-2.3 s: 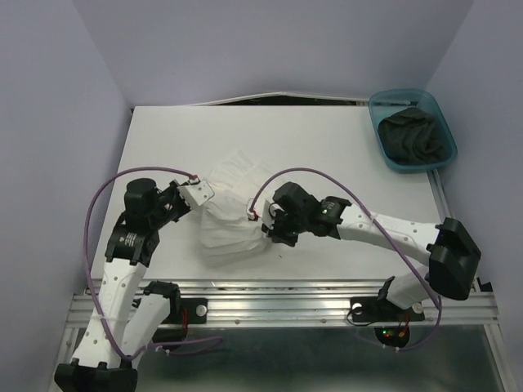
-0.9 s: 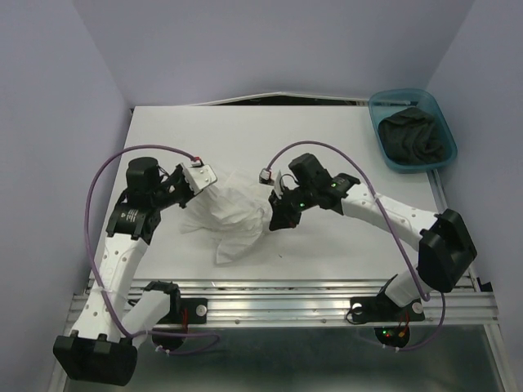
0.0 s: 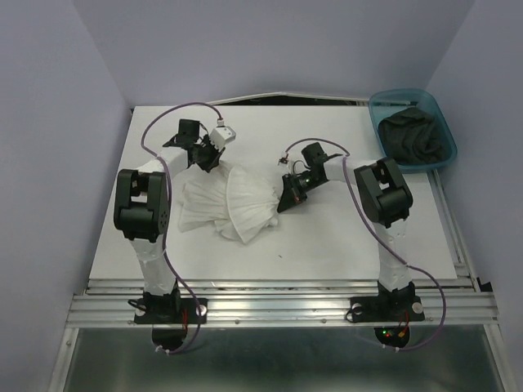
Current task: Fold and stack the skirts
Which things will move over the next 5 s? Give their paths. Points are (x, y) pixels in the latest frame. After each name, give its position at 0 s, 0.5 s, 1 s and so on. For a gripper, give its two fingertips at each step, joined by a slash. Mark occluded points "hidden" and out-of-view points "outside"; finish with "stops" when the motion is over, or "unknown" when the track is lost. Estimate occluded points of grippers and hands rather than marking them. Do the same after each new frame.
robot's left gripper: (217, 163)/(218, 164) (207, 130)/(221, 144) (214, 156)/(227, 170) (223, 187)/(230, 194) (221, 180)/(225, 183) (217, 151)/(228, 163) (255, 191)/(264, 212) (273, 220)/(276, 234) (265, 223)/(267, 239) (264, 228)/(264, 228) (265, 225)/(266, 231)
robot's right gripper: (278, 211)/(278, 211) (280, 193)/(280, 193) (276, 193)/(285, 191) (274, 179)/(282, 178) (279, 198)/(279, 198) (273, 216)/(276, 216) (283, 216)/(289, 216) (281, 222)/(285, 223) stops

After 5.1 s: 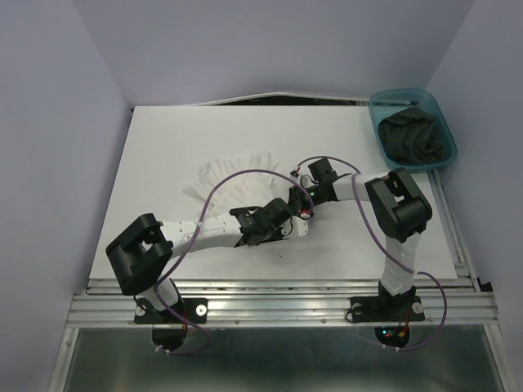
robot's left gripper: (264, 224)/(265, 233) (258, 223)/(259, 231) (260, 225)/(260, 225) (274, 224)/(274, 224) (264, 213)/(266, 226) (252, 228)/(253, 242) (251, 225)/(252, 234) (254, 226)/(254, 226) (263, 223)/(263, 223) (268, 228)/(268, 228) (271, 229)/(271, 229)

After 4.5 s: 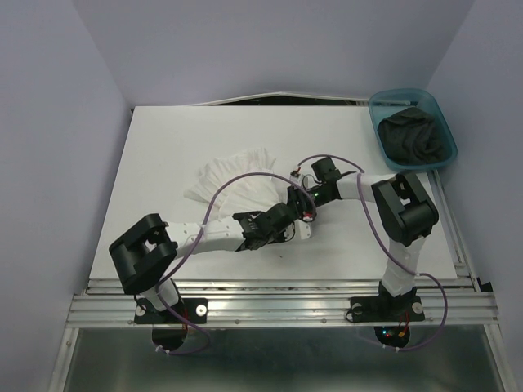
white pleated skirt: (240, 192) (240, 192) (241, 192) (243, 193) (244, 194) (245, 194) (245, 196) (247, 196) stops
robot's left gripper: (268, 228)/(268, 228) (271, 229)/(271, 229) (271, 229)/(271, 229) (226, 179)/(238, 196) (220, 205)/(231, 218) (227, 210)/(234, 217) (232, 189)/(232, 189) (243, 172)/(243, 172) (244, 167)/(251, 175) (241, 180)/(249, 203) (263, 225)/(262, 247)
robot's right gripper: (280, 225)/(288, 227) (282, 221)/(291, 225) (281, 218)/(282, 218) (282, 219)/(282, 219) (285, 219)/(285, 219) (286, 224)/(286, 224) (287, 224)/(287, 224) (288, 224)/(288, 224) (290, 226)/(290, 226) (289, 233)/(289, 233) (286, 234)/(286, 234)

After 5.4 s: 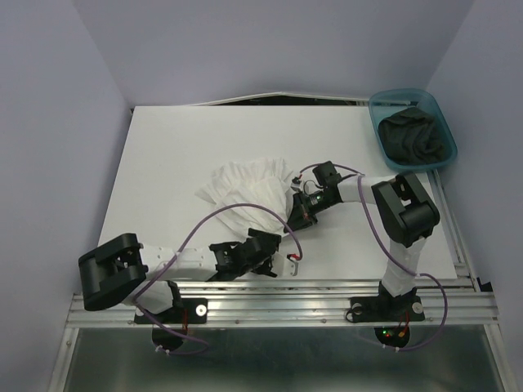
white pleated skirt: (251, 197) (251, 198) (254, 209) (259, 218) (264, 226) (266, 230) (266, 229) (265, 225) (264, 220) (265, 214) (265, 213)
robot's left gripper: (264, 233)/(262, 254) (269, 238)/(269, 241) (268, 249)/(268, 249) (273, 257)/(273, 257) (273, 233)/(273, 233) (269, 219)/(269, 219) (268, 214)/(268, 214) (267, 217)/(267, 217) (267, 199)/(267, 199) (269, 201)/(269, 201) (265, 179)/(269, 194)
robot's right gripper: (284, 232)/(284, 232) (283, 231)/(283, 231) (286, 199)/(296, 199) (271, 167)/(283, 165) (258, 215)/(263, 213) (260, 221)/(263, 220) (258, 209)/(260, 209) (266, 184)/(266, 184) (270, 205)/(270, 205) (274, 204)/(274, 204) (311, 181)/(314, 181)

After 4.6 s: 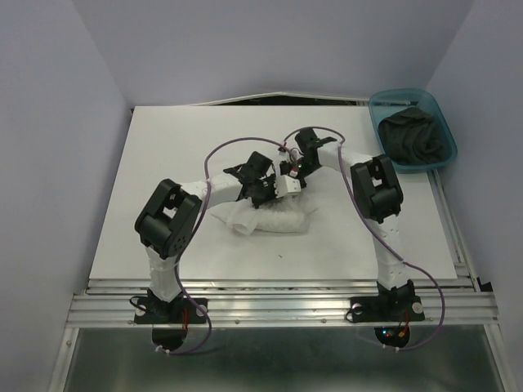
white pleated skirt: (266, 212) (265, 213) (265, 213) (264, 211) (262, 205) (264, 201) (252, 192) (207, 172) (152, 173) stops
robot's left gripper: (269, 201)/(269, 201) (263, 166)/(270, 183) (231, 136)/(249, 151) (228, 162)/(247, 167) (219, 165)/(241, 170) (241, 175)/(264, 188) (255, 192)/(276, 202) (188, 171)/(210, 174) (139, 175)/(161, 182) (136, 157)/(160, 168) (122, 62)/(158, 75)
robot's right gripper: (280, 200)/(280, 200) (308, 166)/(312, 166) (262, 208)/(263, 208) (261, 213)/(263, 214) (252, 199)/(259, 205) (289, 141)/(300, 141) (317, 156)/(332, 159) (322, 162)/(340, 165) (323, 164)/(340, 166) (326, 153)/(344, 155) (375, 103)/(399, 107)

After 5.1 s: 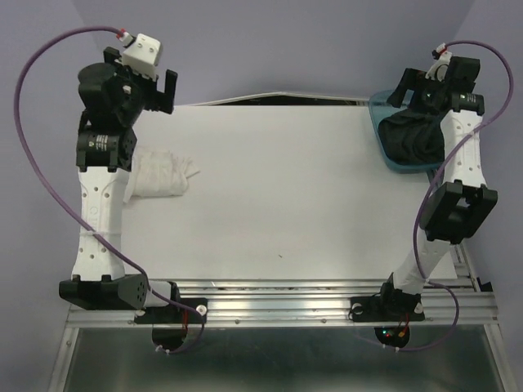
dark grey skirt: (412, 136) (411, 136) (412, 134) (419, 112) (408, 87) (346, 129) (299, 186) (293, 196) (290, 203) stops
robot's left gripper: (138, 70)/(173, 83) (161, 109)/(192, 122) (158, 108)/(190, 120) (158, 108)/(190, 116) (156, 105)/(188, 108) (167, 108)/(196, 114) (183, 130)/(206, 140) (199, 143)/(218, 150) (251, 155)/(265, 173) (322, 216)/(320, 243) (323, 222)/(322, 229)
robot's right gripper: (387, 100)/(411, 104) (392, 131)/(416, 135) (409, 134)/(409, 134) (444, 66)/(444, 66) (444, 6)/(444, 6) (362, 63)/(362, 63) (293, 206)/(293, 206) (253, 236)/(260, 229) (340, 157)/(356, 155) (354, 191)/(368, 193) (349, 197)/(361, 200)

